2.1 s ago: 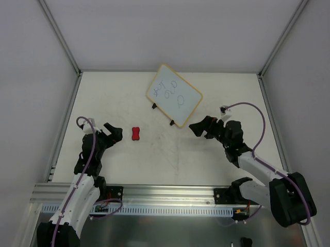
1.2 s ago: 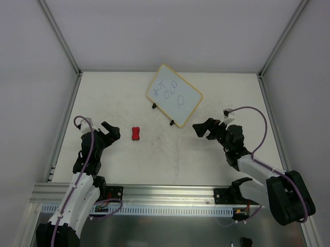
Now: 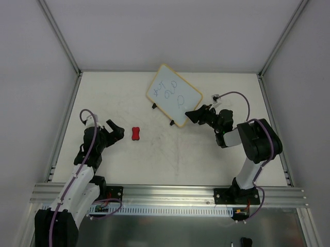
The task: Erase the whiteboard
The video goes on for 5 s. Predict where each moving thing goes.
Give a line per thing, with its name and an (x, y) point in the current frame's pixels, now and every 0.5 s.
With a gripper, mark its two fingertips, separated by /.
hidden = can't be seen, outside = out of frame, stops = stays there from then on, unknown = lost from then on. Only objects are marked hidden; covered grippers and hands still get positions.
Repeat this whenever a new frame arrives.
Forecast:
red eraser: (136, 134) (136, 134) (136, 134) (136, 134) (136, 134) (136, 134) (136, 134) (136, 134) (136, 134) (139, 116) (144, 99)
left gripper: (108, 121)/(123, 130) (118, 113)/(130, 126) (129, 104)/(137, 121) (129, 127)/(141, 129) (129, 133)/(143, 132) (129, 132)/(143, 131) (129, 132)/(143, 132) (130, 133)/(141, 133) (132, 133)/(140, 133) (136, 117)/(143, 115) (141, 101)/(147, 97)
right gripper: (186, 113)/(194, 122) (186, 113)/(192, 120) (186, 113)/(189, 116) stops

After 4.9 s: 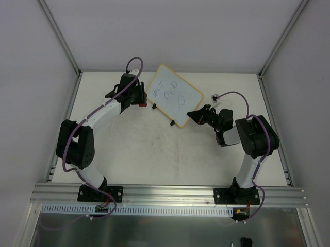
red eraser: (143, 101) (149, 91) (152, 94) (152, 90) (152, 87) (153, 89) (154, 91) (155, 92) (153, 90) (152, 89) (164, 102)
left gripper: (139, 102)/(146, 100) (147, 96)/(150, 87) (150, 99)/(153, 91) (150, 96)/(153, 87) (150, 93)/(153, 84) (151, 93)/(155, 86) (152, 94)/(157, 89) (152, 95)/(157, 90) (150, 93)/(156, 88) (149, 92)/(154, 87) (161, 105)/(167, 100)

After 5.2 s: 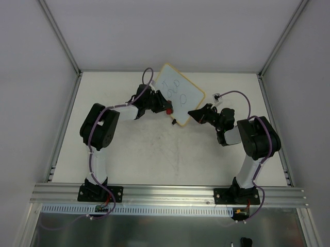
red eraser: (169, 108) (164, 95) (159, 86) (162, 88) (170, 96) (180, 106) (183, 107) (170, 94) (162, 83) (164, 81) (172, 88)
left gripper: (166, 110)/(172, 105) (160, 97)/(166, 93) (156, 88)/(161, 84) (159, 90)/(164, 86) (167, 98)/(173, 94) (177, 108)/(183, 105) (180, 109)/(186, 106) (167, 96)/(172, 92) (159, 86)/(165, 81) (161, 83)/(166, 79) (169, 91)/(175, 86)

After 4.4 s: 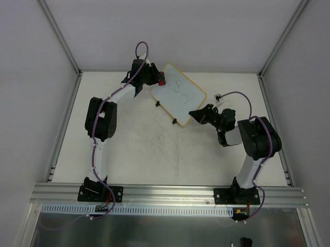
red eraser: (161, 79) (170, 86) (179, 93) (183, 96) (163, 84) (163, 83) (176, 92) (173, 93) (161, 91) (153, 90) (156, 88)
yellow-framed whiteboard: (178, 95) (178, 95) (178, 95) (178, 95) (179, 95) (179, 95) (179, 95) (178, 96) (176, 99) (175, 102) (176, 103)
left gripper: (158, 81)/(164, 77) (167, 89)/(173, 84) (176, 96)/(181, 92) (180, 99)/(185, 95) (160, 87)/(166, 83) (160, 86)/(165, 82) (173, 94)/(179, 91) (170, 96)/(176, 92) (157, 93)/(163, 89) (150, 93)/(156, 88) (153, 93)/(158, 86)
right gripper: (189, 112)/(190, 114) (189, 112)/(190, 114) (189, 112)/(190, 114) (189, 112)/(190, 114) (189, 112)/(190, 114) (189, 112)/(190, 114) (189, 112)/(190, 114) (188, 114)/(189, 116) (188, 117)/(189, 118) (188, 119)/(189, 121) (188, 120)/(189, 122)

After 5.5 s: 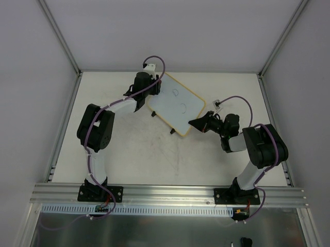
red eraser: (158, 86) hidden hidden hidden hidden hidden (177, 94) (173, 90) (172, 91) (179, 96) (177, 95)
left gripper: (157, 93)/(160, 84) (161, 93)/(164, 84) (160, 91)/(163, 82) (159, 90)/(163, 81) (167, 94)/(171, 85) (175, 100)/(180, 92) (174, 100)/(180, 93) (170, 96)/(175, 90) (169, 96)/(175, 91) (175, 100)/(181, 96) (174, 98)/(180, 94)

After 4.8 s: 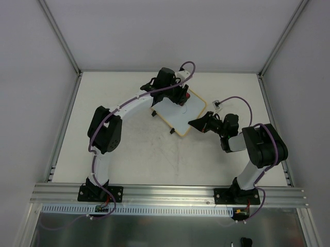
red eraser: (185, 99) (169, 90) (175, 94) (182, 101) (182, 113) (181, 125) (184, 111) (186, 96) (185, 108) (175, 115) (155, 119)
left gripper: (181, 102)/(187, 98) (166, 93)/(171, 89) (172, 97)/(177, 93) (178, 104)/(184, 101) (179, 117)/(184, 112) (178, 130)/(183, 125) (181, 116)/(186, 110) (183, 100)/(188, 95) (182, 111)/(188, 106) (172, 117)/(178, 113) (152, 121)/(158, 118)

